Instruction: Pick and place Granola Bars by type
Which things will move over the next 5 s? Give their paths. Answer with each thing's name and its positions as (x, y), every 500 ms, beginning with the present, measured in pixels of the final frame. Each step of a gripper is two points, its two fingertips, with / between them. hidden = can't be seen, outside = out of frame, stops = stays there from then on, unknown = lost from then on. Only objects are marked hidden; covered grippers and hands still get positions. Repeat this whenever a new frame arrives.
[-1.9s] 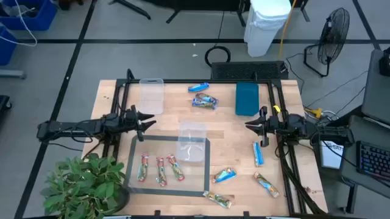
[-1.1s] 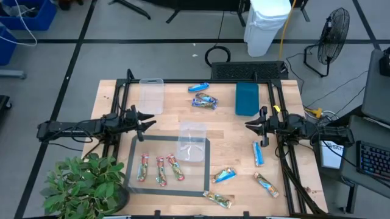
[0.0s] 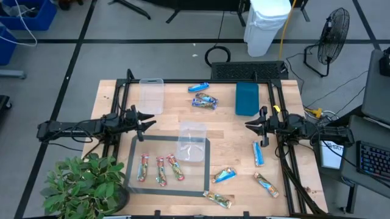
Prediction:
robot's right gripper: (245, 126)/(245, 124) (245, 126)/(245, 124) (245, 126)/(245, 124) (245, 126)/(245, 124) (245, 126)/(245, 124) (246, 125)/(246, 123) (247, 124)/(247, 122) (246, 126)/(246, 125) (254, 137)/(255, 137) (256, 147)/(259, 143) (254, 148)/(258, 143)

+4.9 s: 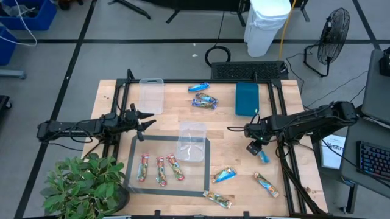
light blue granola bar: (261, 153) (262, 154) (262, 154) (261, 152) (255, 148) (247, 140) (237, 126) (232, 112) (237, 93) (245, 80) (246, 87)
robot's right gripper: (254, 148)/(258, 143) (249, 147)/(253, 142) (250, 146)/(253, 143) (250, 144)/(251, 144) (247, 144)/(247, 144) (236, 131)/(236, 131) (229, 117)/(229, 117) (227, 101)/(227, 101) (236, 84)/(236, 84) (246, 67)/(246, 67) (241, 78)/(241, 78)

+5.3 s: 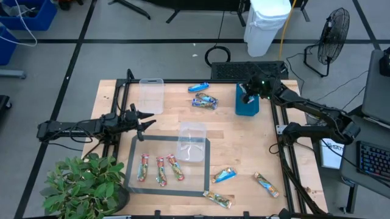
light blue granola bar: (246, 93) (248, 99) (247, 100) (245, 100) (242, 100) stops
robot's right gripper: (243, 83)/(243, 83) (244, 89)/(244, 89) (243, 89)/(243, 89) (244, 89)/(244, 89) (246, 88)/(247, 86) (231, 96)/(232, 93) (240, 141)/(238, 138) (249, 169)/(249, 169) (254, 183)/(254, 183) (264, 187)/(264, 187) (262, 175)/(262, 175)

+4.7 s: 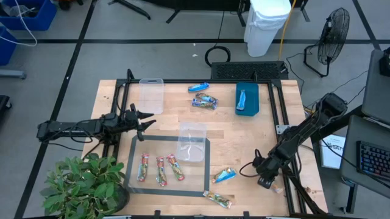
blue and orange granola bar: (270, 182) (271, 179) (271, 177) (271, 177) (270, 176) (262, 169) hidden hidden (233, 134) stops
robot's right gripper: (267, 182)/(267, 182) (256, 172)/(256, 172) (262, 168)/(262, 168) (269, 177)/(269, 177) (273, 179)/(273, 179) (265, 171)/(265, 171) (248, 155)/(248, 155) (231, 136)/(231, 136) (226, 130)/(226, 129) (230, 131)/(233, 125) (229, 132)/(232, 127)

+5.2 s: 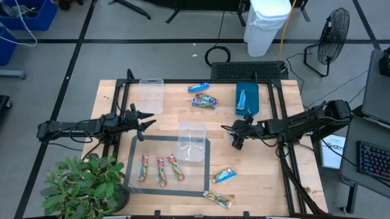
blue and orange granola bar: (234, 135) (234, 135) (234, 135) (233, 134) (230, 134) (232, 118) (235, 102) (243, 92) (250, 90) (251, 93) (250, 95)
robot's right gripper: (229, 133)/(232, 127) (231, 133)/(233, 128) (230, 133)/(232, 129) (231, 131)/(231, 131) (227, 131)/(227, 131) (231, 114)/(231, 114) (237, 92)/(237, 92) (248, 83)/(248, 83) (253, 83)/(253, 83) (252, 88)/(252, 88) (250, 89)/(250, 89)

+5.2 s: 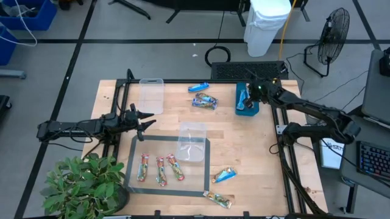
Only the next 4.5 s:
robot's right gripper: (250, 89)/(250, 89) (255, 92)/(255, 92) (252, 92)/(252, 92) (251, 94)/(251, 94) (251, 94)/(251, 94) (251, 94)/(251, 94) (243, 93)/(245, 92) (230, 134)/(229, 131) (243, 166)/(242, 163) (239, 168)/(240, 165)

